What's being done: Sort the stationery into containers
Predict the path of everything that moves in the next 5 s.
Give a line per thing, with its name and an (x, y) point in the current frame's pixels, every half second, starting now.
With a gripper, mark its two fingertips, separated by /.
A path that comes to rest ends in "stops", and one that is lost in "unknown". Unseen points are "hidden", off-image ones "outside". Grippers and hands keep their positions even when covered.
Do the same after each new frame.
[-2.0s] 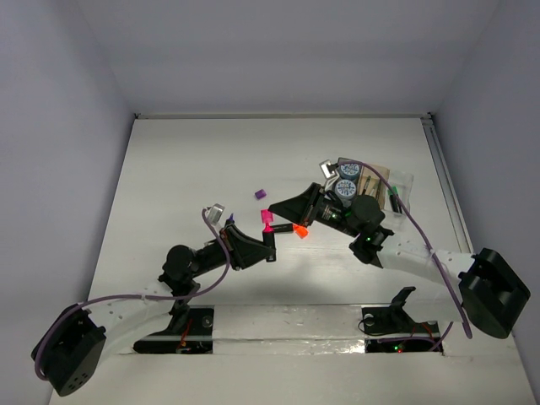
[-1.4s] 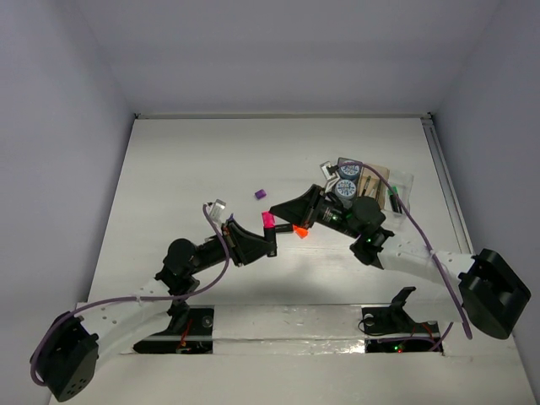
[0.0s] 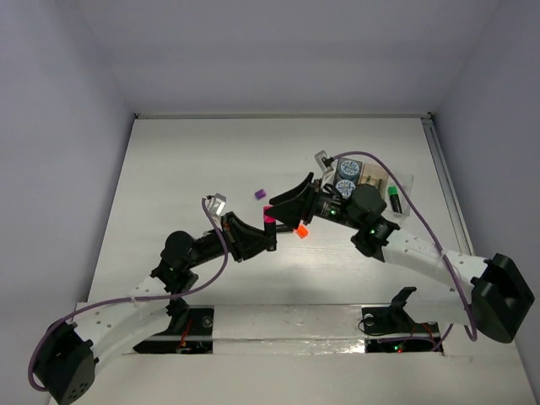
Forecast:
pink cap: (269, 214) (269, 215) (268, 214) (267, 216) (266, 209) (265, 213) (263, 216) (259, 216) (256, 217) (255, 219) (255, 214)
pink highlighter with black body: (270, 233) (270, 233) (269, 232) (265, 235) (264, 228) (263, 231) (261, 233) (257, 234) (253, 234) (251, 236) (249, 232)
robot's left gripper: (275, 236)/(276, 238) (275, 237)/(276, 239) (273, 235)/(274, 237) (268, 237)/(268, 239) (268, 230)/(269, 232) (267, 232)/(268, 234) (264, 235)/(264, 238) (261, 232)/(260, 235) (257, 233)/(256, 236) (256, 237)/(255, 240) (253, 233)/(253, 235)
robot's right gripper: (265, 209)/(269, 200) (260, 206)/(261, 204) (259, 210)/(259, 208) (259, 213)/(258, 211) (256, 205)/(256, 203) (254, 210)/(255, 208) (256, 215)/(255, 212) (247, 213)/(248, 210) (246, 215)/(247, 212) (240, 221)/(241, 218) (246, 221)/(247, 218)

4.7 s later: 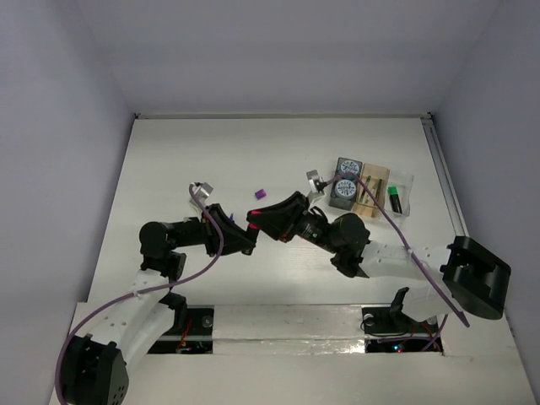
pink cap: (255, 219) (254, 209) (250, 195) (247, 184) (254, 184) (271, 194) (273, 195) (286, 187) (305, 172) hidden hidden
pink highlighter with black body: (251, 237) (249, 227) (247, 214) (247, 203) (254, 204) (269, 212) (271, 213) (283, 205) (311, 191) (377, 196) hidden
robot's left gripper: (255, 237)/(254, 240) (253, 231)/(252, 233) (253, 231)/(253, 234) (253, 202)/(253, 204) (259, 204)/(259, 206) (273, 213)/(274, 215) (277, 216)/(278, 218) (277, 216)/(277, 220) (268, 217)/(269, 223) (266, 234)/(268, 236) (268, 238)/(270, 240)
robot's right gripper: (245, 223)/(246, 220) (244, 218)/(244, 216) (243, 216)/(244, 214) (238, 263)/(247, 253) (267, 245)/(279, 231) (271, 209)/(285, 195) (266, 210)/(272, 203) (269, 206)/(272, 203) (310, 176)/(313, 175) (388, 190)/(393, 192) (403, 189)/(408, 190)

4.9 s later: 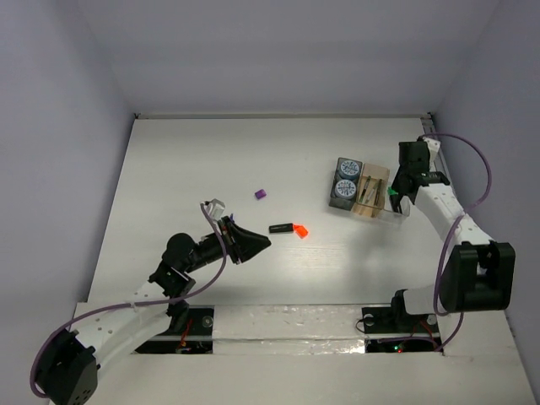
orange highlighter with black body: (284, 228) (284, 228) (284, 228) (284, 228) (284, 228) (285, 226) (286, 223) (284, 224) (283, 217) (284, 208) (283, 211)
robot's left gripper: (268, 237)/(270, 240) (268, 237)/(270, 239) (267, 214)/(269, 215) (271, 219)/(280, 224) (277, 219)/(285, 226) (275, 221)/(285, 230) (280, 223)/(285, 227) (279, 225)/(284, 228) (278, 212)/(284, 215) stops
robot's right gripper: (405, 187)/(410, 189) (394, 189)/(406, 193) (368, 185)/(368, 185) (336, 214)/(336, 214) (330, 220)/(330, 220) (328, 220)/(329, 220) (326, 220)/(328, 220) (316, 223)/(323, 223) (309, 213)/(317, 215) (289, 203)/(296, 202) (282, 204)/(286, 204)

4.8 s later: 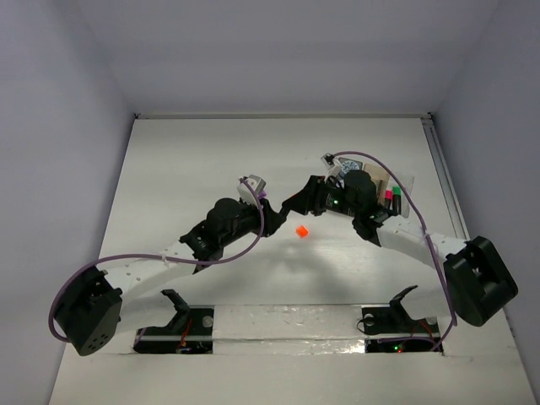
orange highlighter with black body: (283, 211) (283, 212) (282, 209) (281, 210) (278, 213) (276, 217) (273, 218) (265, 215) (263, 218) stops
robot's left gripper: (279, 215)/(285, 217) (280, 216)/(286, 219) (273, 221)/(283, 226) (278, 227)/(281, 227) (278, 223)/(280, 225) (278, 224)/(280, 225) (279, 224)/(280, 224) (267, 217)/(268, 218) (266, 222)/(268, 223) stops
robot's right gripper: (282, 204)/(289, 203) (282, 203)/(284, 203) (284, 198)/(285, 198) (278, 204)/(278, 204) (276, 206)/(276, 206) (271, 211)/(271, 212) (270, 212)/(270, 212) (281, 210)/(282, 209) (297, 219)/(305, 218) (303, 227)/(311, 226) (304, 224)/(304, 224)

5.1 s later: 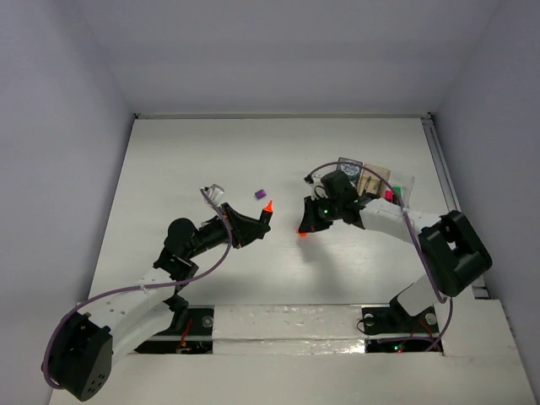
orange cap: (302, 231) (303, 231) (307, 226) (307, 222) (305, 219) (304, 217) (303, 215) (304, 214) (307, 213) hidden hidden
robot's left gripper: (268, 224)/(269, 226) (268, 224)/(269, 226) (268, 225)/(269, 226) (268, 225)/(270, 226) (268, 225)/(270, 226) (268, 224)/(269, 226) (268, 224)/(269, 226) (268, 224)/(269, 226) (268, 224)/(269, 226) (268, 226)/(269, 227) (279, 239)/(281, 240)
robot's right gripper: (299, 231)/(299, 231) (298, 236)/(298, 236) (305, 232)/(305, 232) (311, 226)/(311, 226) (301, 228)/(314, 227) (295, 221)/(308, 222) (294, 211)/(307, 212) (300, 212)/(312, 211) (301, 213)/(309, 212) (304, 214)/(310, 214) (298, 175)/(304, 176)

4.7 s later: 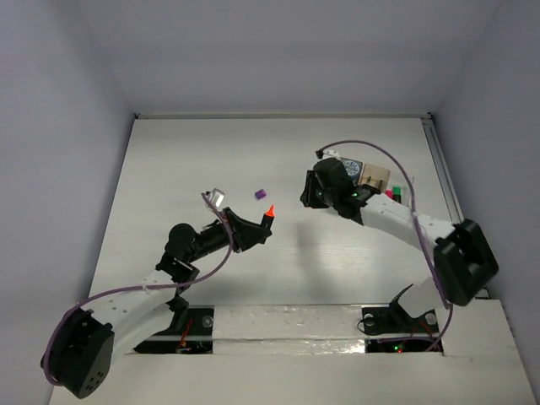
orange highlighter with black body: (266, 224) (276, 223) (284, 221) (289, 218) (288, 217) (286, 213) (285, 207) (286, 198) (286, 201) (290, 219) (291, 223)
orange cap: hidden (296, 191) (296, 192) (295, 195) (291, 197) (289, 196) (288, 190) (291, 181) (290, 183) (292, 200) (293, 204)
robot's left gripper: (270, 229)/(271, 230) (279, 234)/(281, 235) (288, 226)/(290, 227) (291, 223)/(294, 224) (290, 221)/(293, 222) (290, 215)/(292, 216) (288, 209)/(291, 210) (291, 201)/(294, 203) (290, 201)/(293, 203) (295, 217)/(295, 220) (297, 226)/(297, 227)
robot's right gripper: (303, 198)/(310, 198) (293, 181)/(298, 182) (293, 190)/(298, 191) (292, 189)/(297, 191) (287, 193)/(292, 195) (286, 192)/(291, 193) (283, 187)/(289, 188) (278, 189)/(292, 189) (280, 187)/(301, 184) (287, 189)/(306, 178) (280, 194)/(296, 181)

